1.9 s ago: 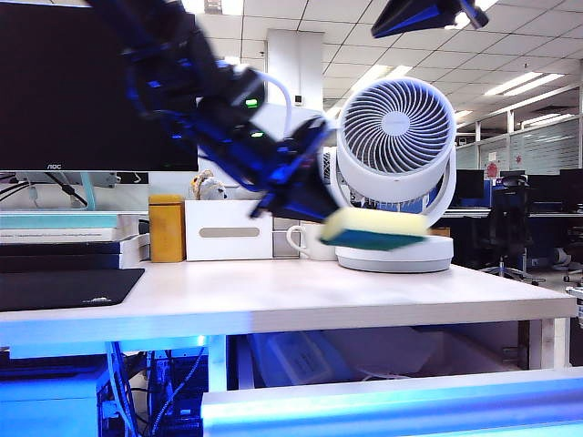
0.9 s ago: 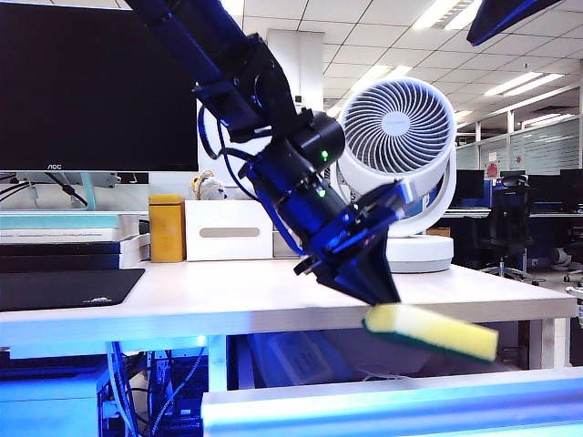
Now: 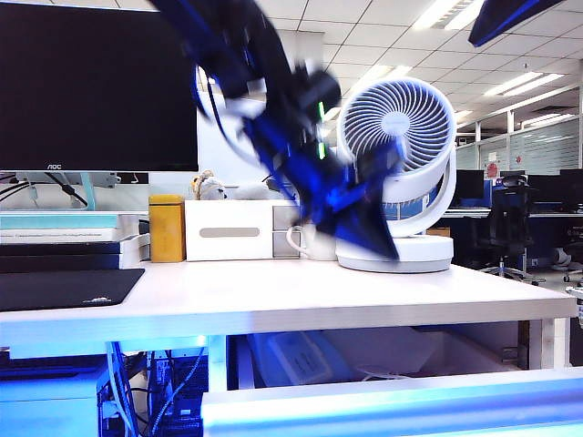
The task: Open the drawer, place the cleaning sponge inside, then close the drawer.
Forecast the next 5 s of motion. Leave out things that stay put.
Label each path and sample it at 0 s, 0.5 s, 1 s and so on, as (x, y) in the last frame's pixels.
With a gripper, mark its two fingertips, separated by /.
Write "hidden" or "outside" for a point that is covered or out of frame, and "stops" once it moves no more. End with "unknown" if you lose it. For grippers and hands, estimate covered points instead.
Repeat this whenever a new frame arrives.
robot's left gripper: (397, 261)/(401, 260) (388, 127)/(391, 126) outside outside outside stops
robot's right gripper: (476, 39)/(476, 40) (476, 40)/(477, 40) (466, 66)/(466, 66) (456, 153)/(456, 153) (459, 220)/(459, 220) (492, 312)/(492, 312) (515, 340)/(515, 341) (525, 396)/(525, 396) (515, 416)/(515, 416) (469, 378)/(469, 378) (445, 364)/(445, 364)

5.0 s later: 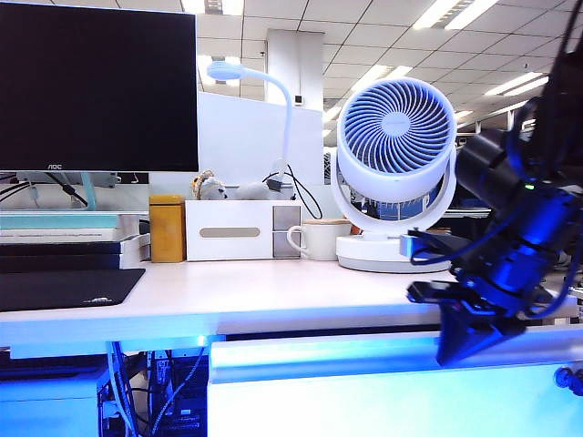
robot's left gripper: outside outside outside outside outside outside outside outside (28, 139)/(32, 138) outside outside
robot's right gripper: (445, 363)/(445, 363) (415, 346)/(416, 346) (417, 339)/(417, 339) (420, 374)/(421, 374) (421, 367)/(421, 367) (425, 308)/(425, 308) (456, 26)/(456, 26) outside outside stops

